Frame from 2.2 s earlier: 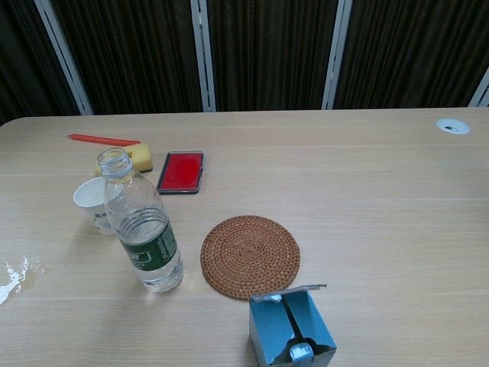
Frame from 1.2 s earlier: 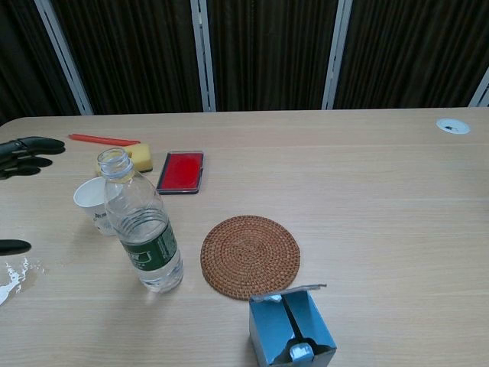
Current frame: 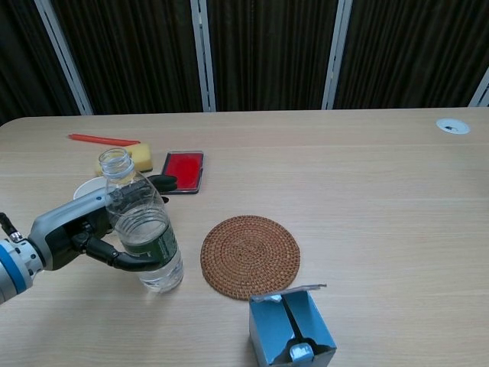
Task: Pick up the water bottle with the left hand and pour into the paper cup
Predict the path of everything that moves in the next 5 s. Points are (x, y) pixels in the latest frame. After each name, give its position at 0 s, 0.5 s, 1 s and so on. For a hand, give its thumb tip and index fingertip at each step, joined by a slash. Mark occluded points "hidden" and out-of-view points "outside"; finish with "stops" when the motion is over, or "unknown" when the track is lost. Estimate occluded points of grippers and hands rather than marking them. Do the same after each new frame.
clear plastic water bottle with green label: (144, 225) (150, 224) (146, 219) (126, 143) (40, 73) (1, 118) (6, 145) (17, 148) (32, 154) (37, 154) (32, 157)
left robot hand: (161, 264)/(177, 180) (173, 257)/(192, 193) (173, 224)/(182, 216) (157, 163)/(173, 151) (70, 90)/(81, 75) (15, 137)/(25, 123) (22, 167)/(34, 142) (32, 171)/(44, 130) (48, 175)/(63, 136) (50, 174)/(68, 137) (43, 177)/(62, 139)

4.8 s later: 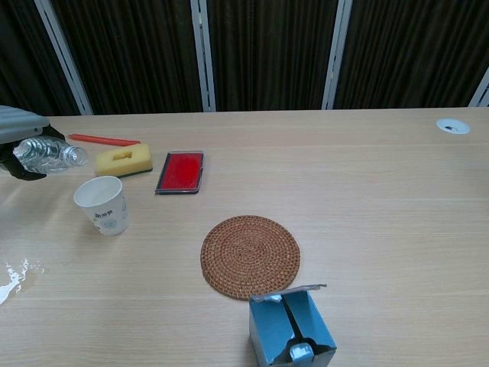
clear plastic water bottle with green label: (34, 155) (28, 159) (28, 159) (35, 159) (37, 158) (38, 151) (41, 132) (49, 116) (57, 116) (58, 133) (63, 149)
left robot hand: (47, 176)/(65, 138) (37, 180)/(57, 142) (35, 178)/(58, 141) (40, 178)/(64, 142) (43, 176)/(66, 140) (50, 170)/(68, 132) (62, 148)/(71, 120) (73, 126)/(79, 116) (79, 123)/(84, 112) (80, 136)/(83, 126) (85, 151)/(88, 138)

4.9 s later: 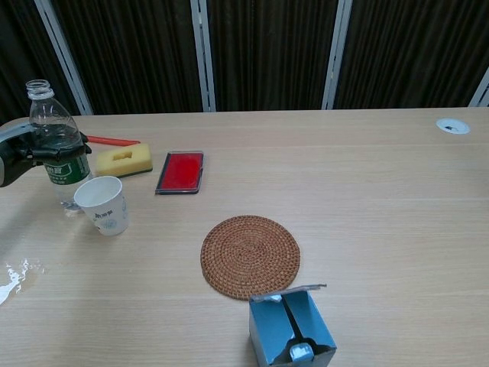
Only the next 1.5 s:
left robot hand: (84, 150)/(87, 138) (89, 156)/(93, 137) (89, 168)/(79, 126) (69, 161)/(52, 121)

